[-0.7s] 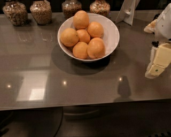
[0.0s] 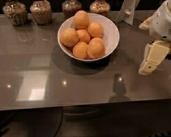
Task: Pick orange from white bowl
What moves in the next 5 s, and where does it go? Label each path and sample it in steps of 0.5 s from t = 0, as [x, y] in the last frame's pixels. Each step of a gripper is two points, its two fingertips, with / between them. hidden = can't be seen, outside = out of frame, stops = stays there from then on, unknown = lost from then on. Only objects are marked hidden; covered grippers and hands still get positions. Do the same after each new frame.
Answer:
robot gripper with cream fingers: [142, 73]/[140, 27] [131, 67]/[132, 23] [119, 61]/[125, 19] [115, 58]/[124, 18] [106, 52]/[123, 17] [98, 45]/[120, 18] [93, 42]/[115, 22] [88, 42]/[110, 25] [84, 43]/[106, 26] [86, 45]/[107, 30] [87, 48]/[108, 33]

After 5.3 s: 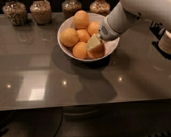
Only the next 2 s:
robot gripper with cream fingers: [87, 50]/[107, 35] [88, 52]/[107, 37] [88, 54]/[107, 39] [89, 55]/[107, 40] [89, 56]/[106, 41]

